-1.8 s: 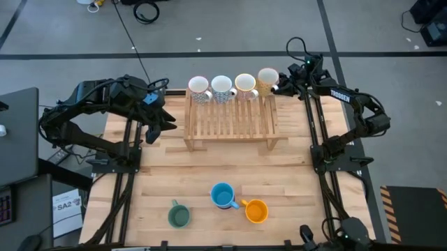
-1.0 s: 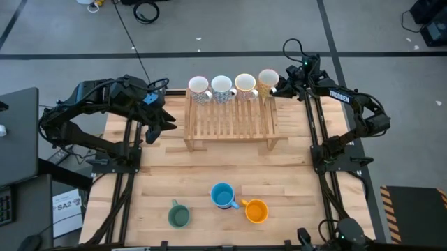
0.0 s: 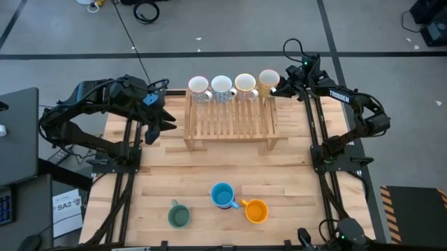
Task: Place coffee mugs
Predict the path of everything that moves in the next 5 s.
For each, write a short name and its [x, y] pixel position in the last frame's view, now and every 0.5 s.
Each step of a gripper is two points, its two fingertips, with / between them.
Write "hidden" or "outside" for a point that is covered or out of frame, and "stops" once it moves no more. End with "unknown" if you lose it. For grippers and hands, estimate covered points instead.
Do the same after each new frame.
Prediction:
robot's left gripper: [176, 121]/[177, 128] [181, 129]/[181, 137] [188, 139]/[187, 146] stops

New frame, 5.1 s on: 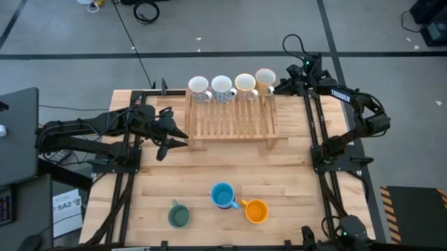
robot's right gripper: [273, 92]/[271, 91] [276, 92]/[273, 90] [278, 92]/[274, 91] [281, 88]/[278, 87] [291, 97]/[287, 93] [286, 111]/[282, 107] [262, 139]/[259, 135] [244, 162]/[241, 156] [232, 169]/[228, 162] [221, 179]/[220, 171] [222, 189]/[225, 182]

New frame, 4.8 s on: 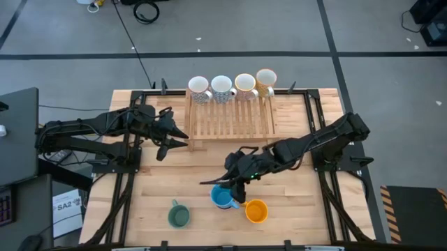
blue mug: [223, 195] [223, 195] [223, 195] [223, 195] [223, 195] [227, 198] [228, 199] [228, 199] [228, 199] [228, 198] [234, 178]
robot's right gripper: [221, 187]/[222, 180] [226, 189]/[229, 183] [226, 190]/[230, 183] [227, 193]/[230, 186] [228, 192]/[232, 186] [231, 190]/[232, 188] [231, 190]/[231, 188] [230, 189]/[231, 188] [231, 191]/[231, 190] [232, 189]/[232, 188] [236, 171]/[237, 170]

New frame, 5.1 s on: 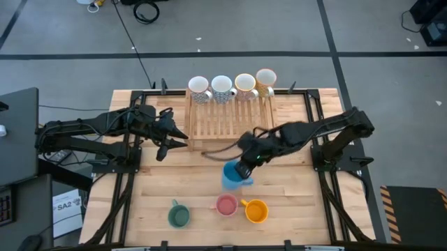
blue mug: [235, 175] [258, 134] [264, 119] [266, 114] stops
robot's right gripper: [239, 166]/[240, 165] [265, 127]/[266, 127] [272, 112]/[273, 112] [275, 105]/[276, 104] stops

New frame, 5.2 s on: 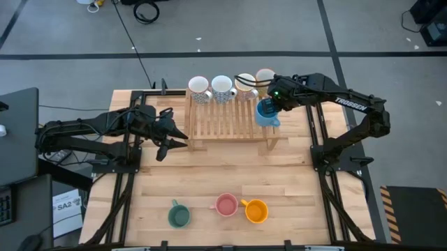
green mug: [179, 215] [179, 215] [179, 215] [179, 215] [179, 215] [179, 215] [179, 215] [178, 215] [176, 214] [188, 203] [197, 200]
robot's left gripper: [188, 139]/[188, 146] [188, 139]/[188, 146] [188, 139]/[188, 146] [187, 149]/[186, 156] [181, 185]/[177, 192] [185, 196]/[181, 203] [183, 204]/[180, 210] [182, 206]/[179, 210] [181, 207]/[180, 208] [193, 198]/[192, 199] [200, 197]/[199, 198]
robot's right gripper: [274, 106]/[279, 105] [273, 106]/[280, 105] [273, 108]/[279, 106] [278, 99]/[285, 98] [268, 113]/[274, 110] [258, 129]/[262, 123] [257, 134]/[261, 128] [257, 136]/[261, 130] [257, 136]/[260, 130] [251, 136]/[254, 130] [231, 156]/[231, 148]

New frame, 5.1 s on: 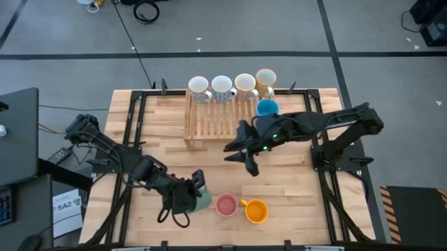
green mug: [198, 199] [203, 198] [206, 198] [208, 197] [209, 197] [210, 197] [211, 197] [211, 197] [212, 196] [212, 194] [214, 184]
robot's left gripper: [201, 196]/[200, 197] [205, 196]/[204, 197] [208, 195]/[207, 195] [209, 194]/[208, 194] [211, 194]/[210, 195] [212, 193]/[211, 194] [212, 193]/[210, 194] [213, 190]/[211, 192] [213, 188]/[211, 190] [215, 186]/[210, 191] [213, 175]/[210, 180]
robot's right gripper: [226, 160]/[225, 152] [215, 180]/[213, 173] [212, 185]/[210, 178] [213, 190]/[211, 183] [215, 192]/[212, 185] [213, 189]/[212, 186] [213, 188]/[212, 185] [213, 187]/[213, 184] [214, 187]/[213, 184] [213, 186]/[213, 183] [216, 175]/[216, 172]

